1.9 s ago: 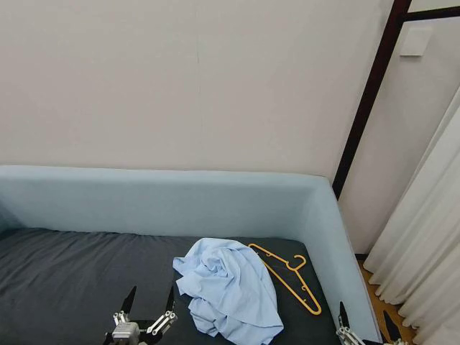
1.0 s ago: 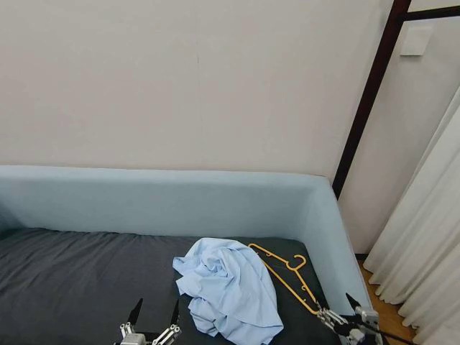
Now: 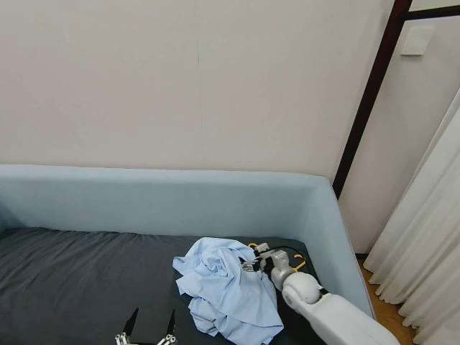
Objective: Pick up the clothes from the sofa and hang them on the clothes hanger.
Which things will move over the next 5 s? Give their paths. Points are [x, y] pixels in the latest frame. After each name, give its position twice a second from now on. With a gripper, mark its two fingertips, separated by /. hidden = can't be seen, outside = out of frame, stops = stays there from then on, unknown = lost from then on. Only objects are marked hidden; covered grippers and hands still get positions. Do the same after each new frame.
light blue shirt: [230, 289] [230, 289] [230, 289] [230, 289] [231, 285] [217, 244] [205, 226] [210, 245] [231, 280] [234, 280] [235, 280]
robot's left gripper: [138, 310]/[172, 311] [131, 311]/[165, 310] [129, 310]/[164, 309] [129, 309]/[164, 307] [128, 307]/[162, 303] [123, 303]/[157, 297] [121, 301]/[155, 294] [131, 308]/[165, 304] [138, 313]/[171, 311] [134, 311]/[168, 309] [134, 311]/[168, 309]
robot's right gripper: [263, 247]/[244, 256] [233, 249]/[216, 260] [227, 255]/[220, 261] [226, 255]/[226, 256] [229, 231]/[229, 232] [198, 144]/[198, 144] [179, 65]/[179, 66] [287, 213]/[287, 213] [323, 288]/[323, 288] [341, 260]/[326, 262] [337, 305]/[310, 315]

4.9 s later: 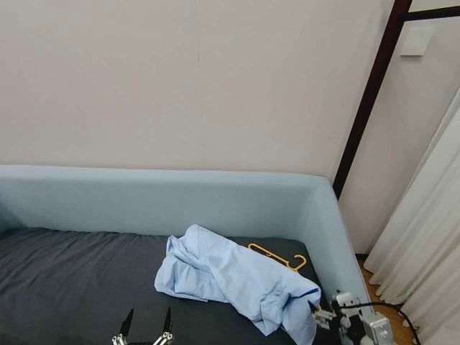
light blue shirt: [235, 280] [236, 280] [236, 280] [236, 280] [236, 279] [233, 280] [227, 282] [232, 291] [237, 297] stops
robot's left gripper: [133, 312]/[167, 310] [131, 313]/[165, 311] [133, 318]/[168, 317] [131, 321]/[166, 319] [130, 319]/[165, 316] [132, 318]/[166, 316] [132, 316]/[165, 313] [134, 317]/[168, 316] [134, 318]/[168, 317] [136, 317]/[169, 316] [136, 314]/[169, 312]
robot's right gripper: [338, 289]/[311, 296] [309, 291]/[284, 302] [257, 289]/[237, 303] [241, 288]/[227, 304] [246, 287]/[240, 293] [235, 276]/[235, 276] [226, 247]/[226, 247] [241, 263]/[241, 263] [264, 266]/[264, 266] [278, 254]/[273, 258] [284, 265]/[274, 278]

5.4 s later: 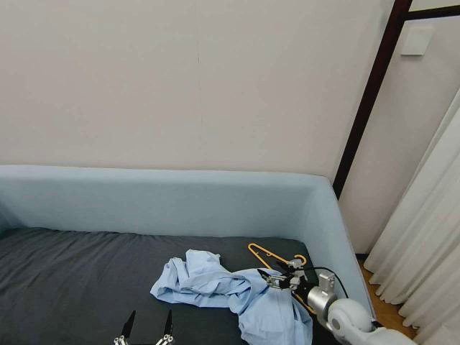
robot's left gripper: [135, 313]/[168, 312] [132, 313]/[166, 311] [130, 315]/[164, 313] [130, 316]/[164, 313] [130, 315]/[164, 313] [138, 289]/[168, 294] [149, 277]/[170, 285] [181, 279]/[199, 288] [183, 280]/[201, 289] [189, 282]/[197, 286] [184, 273]/[185, 273]
robot's right gripper: [278, 262]/[261, 269] [256, 295]/[235, 299] [248, 308]/[228, 310] [243, 308]/[232, 308] [242, 308]/[241, 308] [248, 305]/[248, 305] [244, 298]/[244, 298] [249, 296]/[249, 296] [252, 300]/[252, 300] [252, 302]/[252, 302] [257, 296]/[256, 296]

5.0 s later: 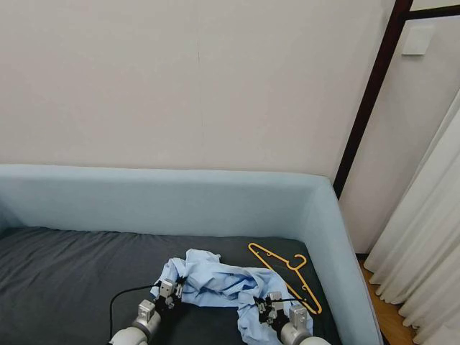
light blue shirt: [236, 296] [237, 265] [238, 235] [232, 212] [224, 200] [218, 225] [213, 251] [211, 276] [214, 286] stops
robot's left gripper: [184, 273]/[185, 273] [163, 227]/[163, 227] [149, 157]/[149, 157] [159, 140]/[159, 140] [130, 124]/[131, 124] [143, 139]/[143, 139] [141, 168]/[142, 168] [171, 207]/[171, 207] [178, 226]/[178, 226] [185, 228]/[185, 228] [184, 230]/[184, 230]
robot's right gripper: [257, 296]/[256, 296] [269, 250]/[268, 250] [288, 187]/[287, 187] [269, 143]/[269, 143] [280, 125]/[280, 125] [304, 143]/[304, 143] [275, 170]/[275, 170] [273, 218]/[273, 218] [263, 235]/[262, 235] [278, 241]/[271, 243] [300, 263]/[283, 267]

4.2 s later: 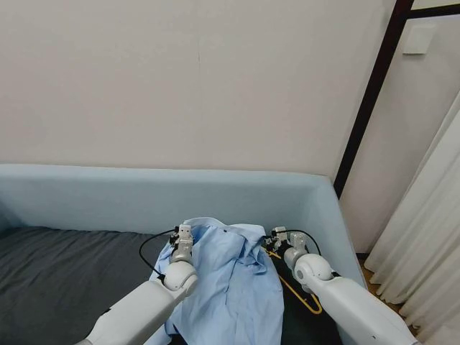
orange clothes hanger: [287, 275] [287, 275] [287, 275] [287, 273] [288, 268] [289, 263] [284, 262] [270, 266] [255, 270] [245, 265] [234, 247]
robot's left gripper: [184, 227]/[184, 227] [185, 229]/[185, 229] [186, 229]/[186, 229] [192, 226]/[192, 226] [193, 224]/[193, 224] [190, 223]/[190, 223] [188, 225]/[188, 225] [181, 226]/[181, 226] [188, 226]/[188, 226] [192, 228]/[192, 228] [208, 230]/[209, 230]
robot's right gripper: [265, 236]/[265, 236] [286, 245]/[275, 249] [304, 269]/[285, 273] [310, 275]/[292, 278] [307, 277]/[299, 278] [302, 278]/[301, 278] [305, 247]/[304, 247] [295, 254]/[294, 255] [280, 274]/[279, 275] [269, 266]/[268, 267] [257, 245]/[256, 246]

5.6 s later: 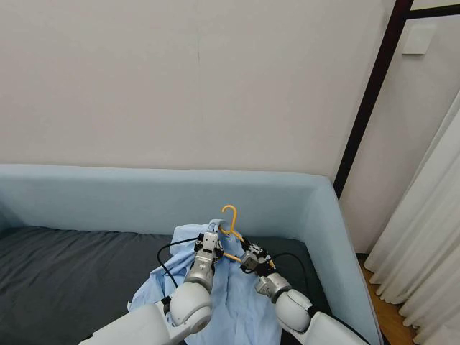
robot's left gripper: [215, 231]/[215, 231] [209, 243]/[216, 245] [189, 224]/[211, 235] [180, 184]/[201, 201] [200, 178]/[207, 197] [196, 197]/[200, 217] [203, 216]/[204, 230] [206, 229]/[206, 233] [205, 233]/[205, 234] [203, 229]/[203, 231] [205, 229]/[206, 231]
robot's right gripper: [243, 239]/[243, 240] [237, 234]/[236, 235] [247, 241]/[246, 242] [237, 229]/[236, 230] [241, 230]/[240, 231] [244, 230]/[243, 231] [242, 233]/[241, 234] [242, 234]/[241, 235] [241, 236]/[239, 239] [247, 255]/[234, 272] [270, 262]/[251, 275]

